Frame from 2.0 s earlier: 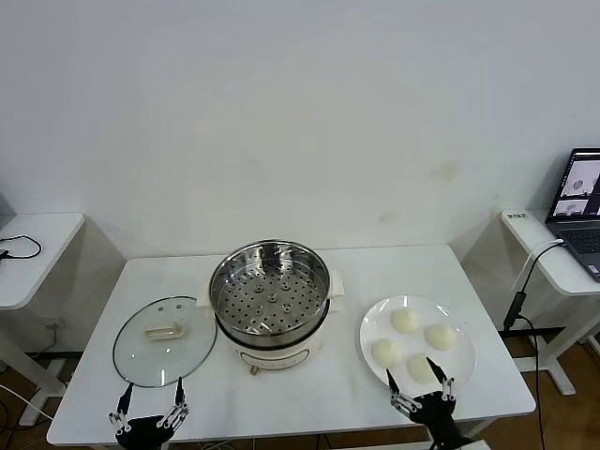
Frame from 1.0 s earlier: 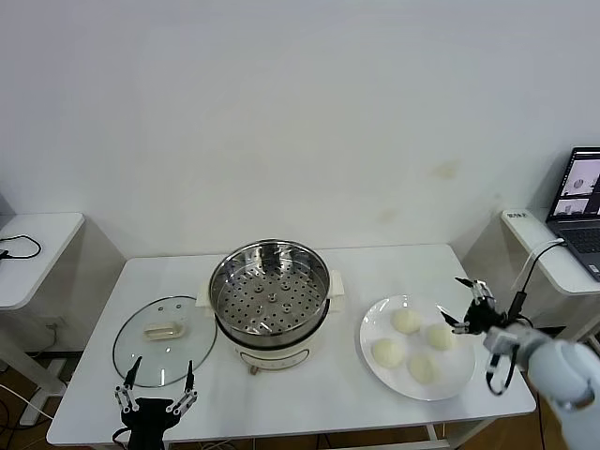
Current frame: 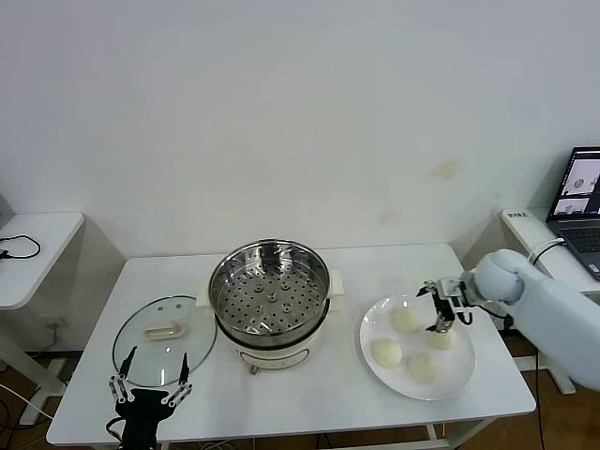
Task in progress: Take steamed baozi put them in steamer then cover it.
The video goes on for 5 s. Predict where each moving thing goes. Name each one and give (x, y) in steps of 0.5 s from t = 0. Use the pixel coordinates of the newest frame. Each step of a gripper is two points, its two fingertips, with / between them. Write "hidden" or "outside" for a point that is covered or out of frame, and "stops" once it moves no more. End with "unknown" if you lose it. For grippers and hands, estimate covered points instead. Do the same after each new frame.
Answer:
white baozi: (406, 320) (406, 320) (406, 320) (387, 278) (368, 237) (305, 229) (269, 251) (265, 265) stops
robot's left gripper: (138, 349)/(187, 355) (133, 349)/(182, 356) (132, 348)/(181, 354) (134, 345)/(183, 352) (135, 340)/(183, 347) (127, 336)/(176, 343) (120, 337)/(169, 343) (119, 337)/(169, 343) (120, 336)/(169, 342) (121, 333)/(171, 340) (129, 326)/(178, 335)
robot's right gripper: (418, 299)/(424, 331) (404, 307)/(411, 334) (404, 311)/(409, 329) (405, 288)/(410, 306) (371, 225)/(376, 244) (298, 222)/(308, 240) (264, 246)/(279, 260) (258, 260)/(276, 269) (258, 259)/(286, 271) (262, 236)/(289, 258) (330, 233)/(349, 266)

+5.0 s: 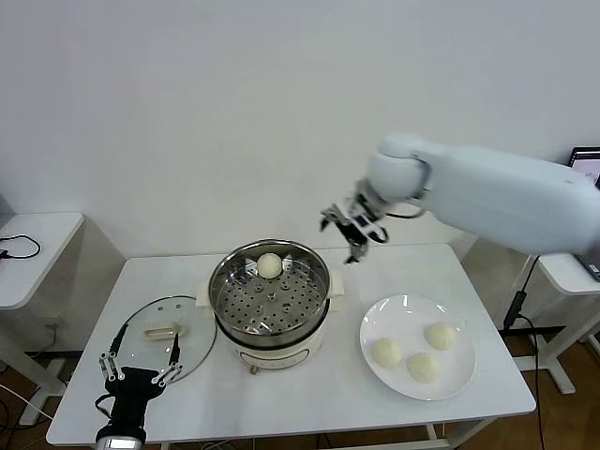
white baozi: (386, 352) (386, 352) (386, 352) (386, 352) (386, 352) (379, 342) (345, 303) (312, 264) (267, 264) (244, 282) (238, 290)
robot's left gripper: (129, 326)/(178, 335) (127, 327)/(176, 336) (127, 329)/(175, 337) (123, 329)/(171, 337) (121, 330)/(170, 338) (121, 328)/(171, 335) (122, 323)/(172, 332) (117, 322)/(168, 330) (109, 321)/(160, 328) stops
robot's right gripper: (330, 233)/(349, 266) (383, 280)/(397, 316) (394, 316)/(408, 351) (390, 334)/(404, 368) (384, 340)/(395, 367) (387, 336)/(395, 356) (380, 283)/(387, 304) (326, 235)/(332, 258) (267, 252)/(272, 275) (243, 271)/(246, 293) (240, 271)/(243, 302)

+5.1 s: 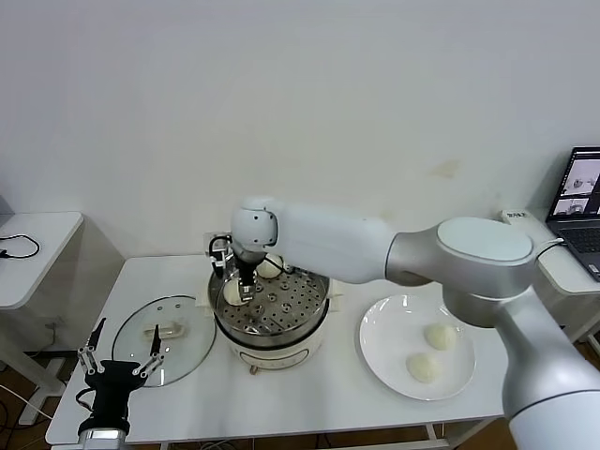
white baozi: (423, 368) (423, 368) (423, 368) (423, 368) (423, 368) (423, 366) (424, 361) (421, 330) (391, 271) (341, 260) (287, 285)
robot's left gripper: (107, 320)/(159, 327) (111, 318)/(163, 324) (121, 324)/(171, 331) (126, 329)/(175, 337) (125, 333)/(173, 340) (125, 333)/(173, 340) (125, 333)/(173, 340) (126, 328)/(174, 336) (123, 326)/(171, 334) (115, 328)/(164, 335) (104, 332)/(155, 338)
robot's right gripper: (241, 267)/(244, 300) (279, 242)/(290, 276) (364, 266)/(379, 300) (414, 313)/(428, 348) (424, 343)/(438, 378) (421, 351)/(433, 381) (420, 356)/(429, 378) (422, 325)/(430, 348) (394, 253)/(401, 276) (319, 233)/(329, 256) (273, 271)/(289, 291)

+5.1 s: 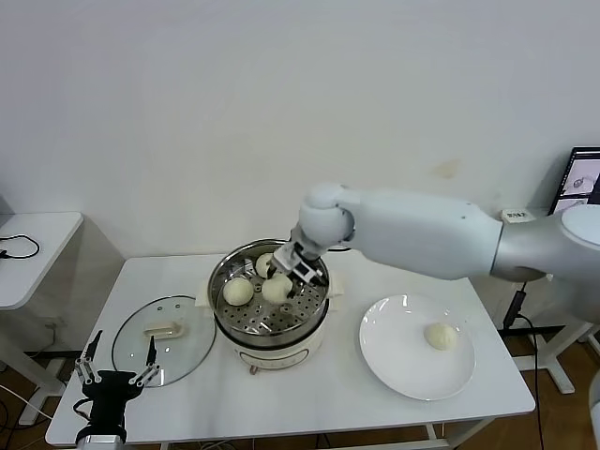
white baozi: (277, 290) (268, 315) (266, 317) stops
white baozi: (441, 336) (441, 336) (441, 336) (441, 336) (441, 336) (441, 336) (440, 335) (439, 335) (439, 335) (439, 321) (416, 278)
robot's left gripper: (104, 332)/(154, 338) (104, 333)/(155, 338) (104, 332)/(154, 337) (109, 328)/(159, 334) (121, 323)/(170, 331) (125, 327)/(174, 335) (122, 330)/(170, 338) (119, 332)/(168, 339) (119, 333)/(167, 340) (120, 332)/(168, 339) (123, 327)/(172, 335)
robot's right gripper: (271, 279)/(288, 298) (260, 307)/(281, 321) (252, 301)/(285, 320) (279, 257)/(307, 283) (366, 252)/(382, 285) (427, 298)/(437, 333) (445, 317)/(454, 350) (442, 320)/(451, 351) (438, 324)/(444, 348) (440, 320)/(445, 340) (419, 271)/(424, 293)

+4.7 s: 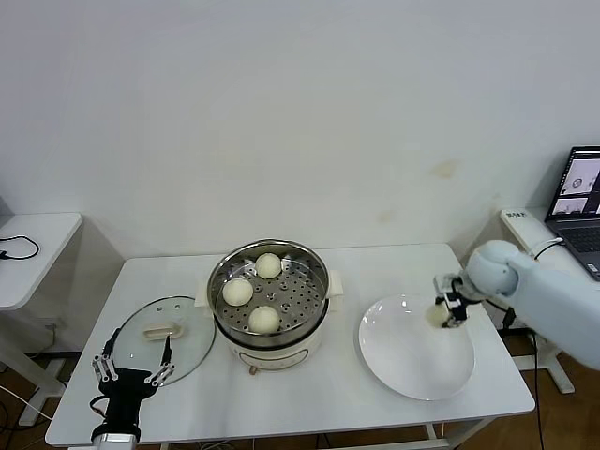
white baozi: (439, 315) (401, 254) (331, 243) (315, 262) (299, 281) (292, 289) stops
robot's left gripper: (121, 330)/(170, 338) (123, 326)/(171, 334) (123, 327)/(171, 335) (120, 328)/(169, 335) (121, 328)/(169, 335) (120, 328)/(169, 334) (122, 325)/(170, 331) (124, 327)/(172, 330) (124, 332)/(171, 338) (128, 328)/(155, 349) (141, 322)/(153, 346)
robot's right gripper: (437, 307)/(442, 327) (400, 245)/(404, 268) (329, 234)/(332, 257) (293, 263)/(295, 286) (293, 277)/(294, 299) (295, 271)/(296, 301) (299, 250)/(297, 284) (311, 225)/(292, 256) (395, 236)/(363, 251) (466, 290)/(429, 294) (497, 320)/(457, 320)

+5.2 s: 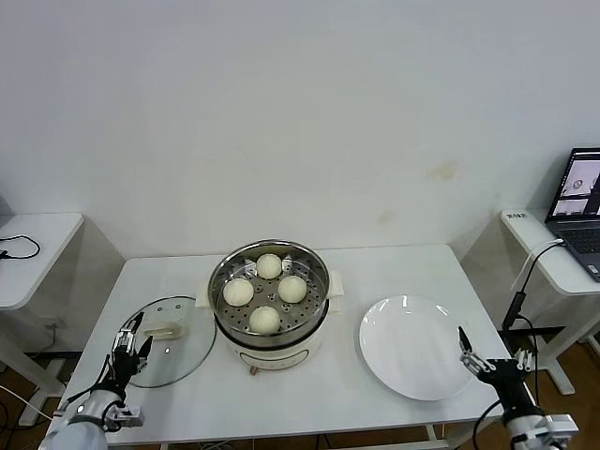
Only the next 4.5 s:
glass lid with cream handle: (165, 341) (165, 341) (165, 341) (165, 341) (160, 340) (146, 337) (117, 319) (130, 297) (185, 285) (233, 281)
robot's left gripper: (143, 315)/(152, 339) (145, 310)/(152, 334) (152, 304)/(158, 327) (156, 298)/(162, 320) (157, 307)/(159, 316) (146, 306)/(147, 308) (108, 289)/(109, 291) (111, 257)/(113, 260) (179, 247)/(180, 249) (230, 238)/(230, 241)
robot's right gripper: (504, 326)/(463, 325) (509, 335)/(467, 334) (502, 342)/(460, 340) (495, 345)/(455, 343) (490, 345)/(450, 344) (481, 345)/(442, 345) (475, 340)/(435, 343) (472, 342)/(432, 346) (456, 347)/(417, 352) (434, 352)/(396, 359)

